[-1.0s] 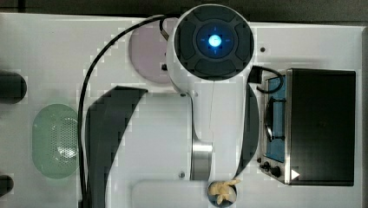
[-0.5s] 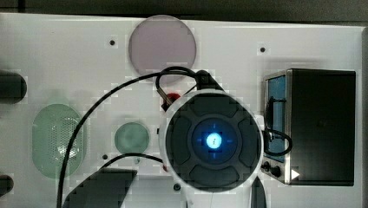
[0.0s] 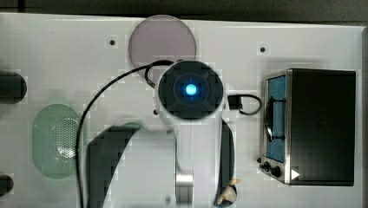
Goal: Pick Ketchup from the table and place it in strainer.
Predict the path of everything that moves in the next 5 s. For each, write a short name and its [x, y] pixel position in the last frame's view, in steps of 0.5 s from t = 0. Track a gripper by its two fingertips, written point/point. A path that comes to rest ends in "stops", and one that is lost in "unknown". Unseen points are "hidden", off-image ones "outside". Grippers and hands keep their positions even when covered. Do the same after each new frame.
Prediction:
red ketchup bottle: hidden hidden hidden hidden [174, 120] [173, 116] hidden hidden [58, 136] [63, 138] [66, 139]
gripper: [198, 128]/[170, 106] [193, 122]/[166, 117] [189, 109]/[163, 112] [188, 117]/[165, 120] [183, 121]/[167, 123] [183, 119]/[165, 121] [163, 105]/[140, 109] [108, 122]/[86, 124] [67, 142]/[44, 141] [60, 148]/[31, 144] [77, 147]/[49, 142]

